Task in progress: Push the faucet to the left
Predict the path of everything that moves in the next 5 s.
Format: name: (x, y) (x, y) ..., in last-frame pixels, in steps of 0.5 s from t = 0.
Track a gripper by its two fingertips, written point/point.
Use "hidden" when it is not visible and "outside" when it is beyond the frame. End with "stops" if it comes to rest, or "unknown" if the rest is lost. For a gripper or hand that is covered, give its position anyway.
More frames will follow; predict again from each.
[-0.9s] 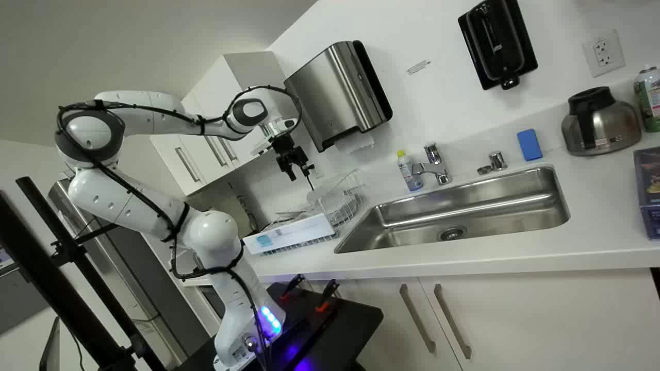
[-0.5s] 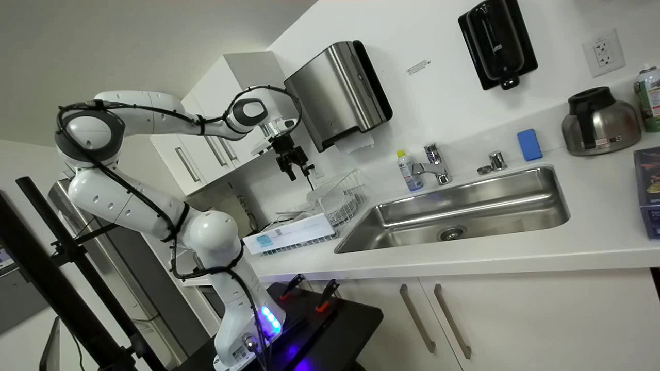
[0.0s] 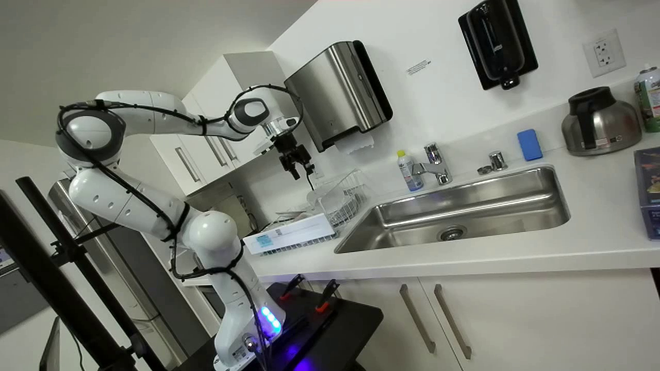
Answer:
gripper: (312, 173)/(299, 178) (356, 168)/(344, 175) (370, 169)/(357, 177) (394, 153)/(381, 162) (426, 145)/(412, 155) (442, 151)/(436, 155) (439, 160)/(439, 160) (435, 163)/(435, 163) (427, 167)/(426, 167) (418, 170)/(418, 170) (406, 174)/(406, 174)

